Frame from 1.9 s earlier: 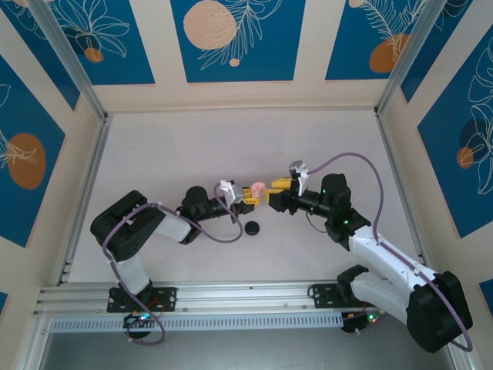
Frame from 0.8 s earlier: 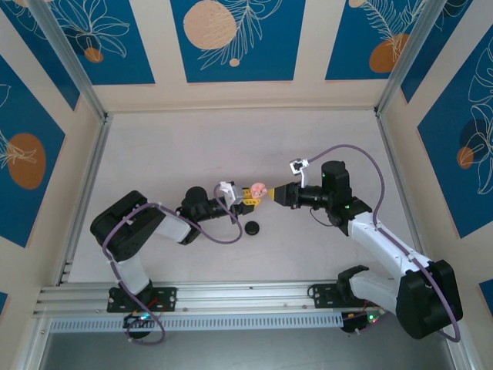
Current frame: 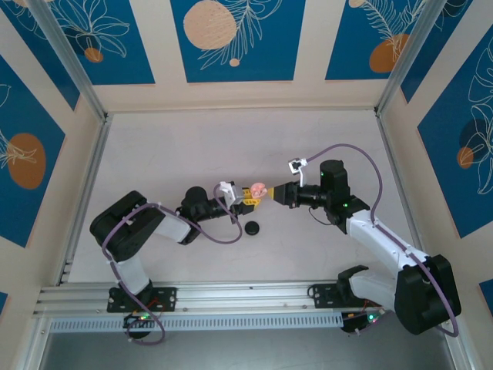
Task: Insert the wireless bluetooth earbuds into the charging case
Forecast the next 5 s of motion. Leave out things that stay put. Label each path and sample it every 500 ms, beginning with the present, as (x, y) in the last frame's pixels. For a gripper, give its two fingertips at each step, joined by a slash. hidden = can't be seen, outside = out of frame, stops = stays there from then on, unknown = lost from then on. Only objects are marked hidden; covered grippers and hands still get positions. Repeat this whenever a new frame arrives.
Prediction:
robot's right gripper: (268, 191)/(270, 190) (267, 190)/(269, 190) (267, 188)/(268, 188) (266, 187)/(267, 186) (264, 187)/(266, 186) (263, 187)/(266, 186) (266, 183)/(269, 175) (256, 190)/(258, 184) (261, 197)/(261, 190) (268, 198)/(270, 186) (269, 199)/(269, 186)

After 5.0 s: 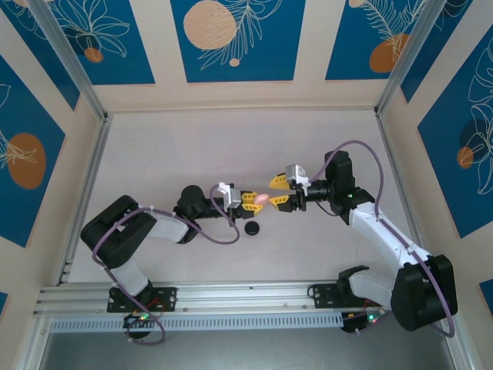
pink charging case: (261, 199) (261, 199) (261, 200) (267, 197) (285, 182) (302, 188) (309, 191) (311, 192) (312, 192) (312, 192) hidden
robot's left gripper: (263, 201)/(263, 205) (263, 202)/(263, 205) (262, 201)/(263, 206) (255, 187)/(261, 206) (243, 183)/(255, 199) (241, 186)/(253, 200) (241, 187)/(253, 200) (242, 187)/(253, 201) (246, 183)/(257, 195) (253, 194)/(265, 200) (247, 219)/(261, 226)
robot's right gripper: (269, 199)/(269, 186) (267, 201)/(265, 190) (265, 200)/(265, 198) (272, 196)/(272, 194) (289, 181)/(290, 180) (310, 188)/(311, 188) (311, 190)/(312, 190) (310, 190)/(317, 190) (313, 182)/(322, 182) (306, 180)/(315, 179) (304, 183)/(313, 181)

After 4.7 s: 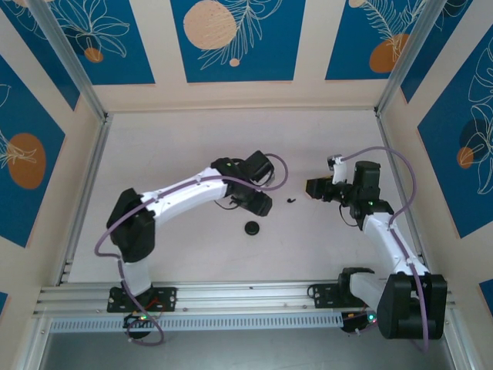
black charging case: (252, 228) (252, 228) (252, 228) (252, 228) (250, 228) hidden hidden (258, 219) stops
robot's left gripper: (252, 204)/(265, 210) (245, 222)/(260, 229) (244, 224)/(260, 232) (244, 226)/(258, 234) (246, 226)/(256, 232) (239, 219)/(246, 228) (249, 219)/(252, 231) (255, 219)/(257, 230) (255, 219)/(257, 231) (254, 219)/(257, 231) (251, 211)/(257, 234)
robot's right gripper: (305, 182)/(314, 180) (304, 183)/(313, 181) (304, 184)/(313, 182) (304, 185)/(313, 183) (305, 185)/(315, 182) (307, 186)/(318, 185) (289, 204)/(296, 203) (270, 217)/(275, 217) (259, 223)/(265, 223) (254, 224)/(258, 224) (256, 223)/(258, 223)

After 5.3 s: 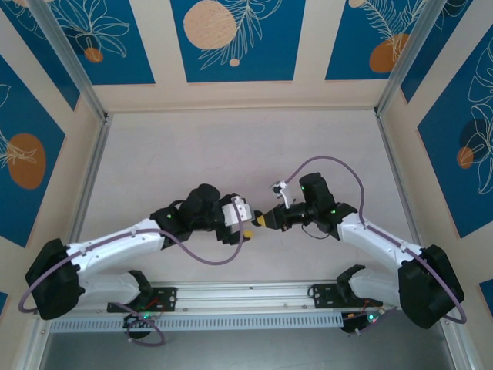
black charging case: (258, 218) (257, 224) (253, 236) (253, 234) (256, 230) (263, 226) (264, 226) (264, 226) (262, 228) (257, 230) (256, 229)
robot's left gripper: (245, 206)/(251, 231) (242, 215)/(244, 237) (245, 222)/(244, 240) (248, 230)/(247, 237) (249, 227)/(249, 232) (259, 224)/(259, 228) (261, 224)/(261, 228) (255, 224)/(254, 239) (251, 226)/(250, 238) (253, 225)/(253, 236) (253, 226)/(253, 235)
robot's right gripper: (259, 220)/(261, 218) (260, 227)/(260, 223) (259, 239)/(258, 235) (256, 236)/(256, 232) (266, 235)/(267, 222) (271, 234)/(272, 218) (270, 229)/(270, 223) (271, 222)/(271, 220) (268, 228)/(268, 226) (263, 231)/(263, 229) (261, 229)/(260, 227)

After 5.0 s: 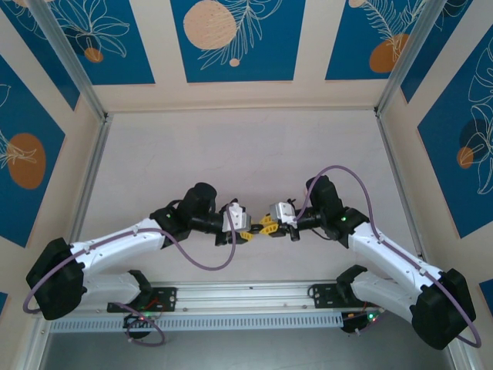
black charging case: (256, 229) (255, 225) (254, 222) (241, 211) (216, 194) (199, 188) (192, 187) stops
black earbud: (233, 201) (233, 201) (233, 201) hidden (233, 201) (233, 201) (233, 201) (233, 201) (233, 201) (237, 203) (244, 207)
robot's left gripper: (253, 226)/(253, 235) (253, 227)/(253, 232) (252, 225)/(252, 230) (239, 215)/(240, 219) (216, 199)/(218, 201) (199, 193)/(202, 195) (191, 191)/(195, 192) stops
robot's right gripper: (261, 229)/(260, 227) (260, 229)/(260, 219) (263, 216)/(263, 205) (265, 208)/(268, 194) (262, 183)/(280, 178) (232, 179)/(254, 182) (233, 195)/(247, 197) (230, 197)/(240, 198) (231, 200)/(238, 201) (234, 201)/(240, 200) (246, 208)/(251, 206)

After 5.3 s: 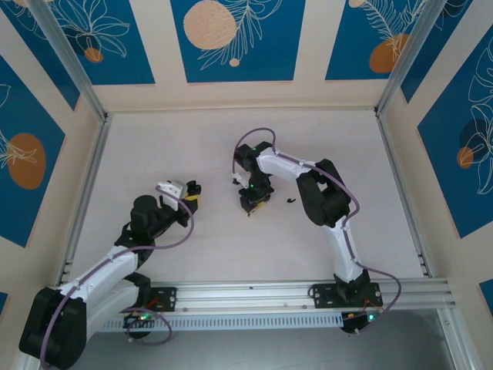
black charging case: (193, 189) (194, 190) (194, 190) (194, 190) (194, 190) (195, 190) (201, 193) (213, 199) (228, 203) (234, 202) (235, 201)
robot's left gripper: (194, 193)/(197, 195) (194, 194)/(198, 197) (194, 194)/(198, 196) (194, 194)/(198, 196) (194, 194)/(198, 196) (194, 194)/(198, 196) (200, 197)/(203, 199) (214, 204)/(216, 207) (229, 208)/(231, 211) (236, 206)/(237, 209) (236, 205)/(238, 208)
robot's right gripper: (250, 211)/(257, 207) (250, 193)/(262, 192) (249, 205)/(261, 206) (247, 209)/(257, 210) (248, 212)/(255, 213) (250, 212)/(255, 213) (251, 210)/(256, 211) (255, 204)/(259, 204) (254, 196)/(258, 195) (247, 195)/(250, 194) (238, 199)/(241, 197)

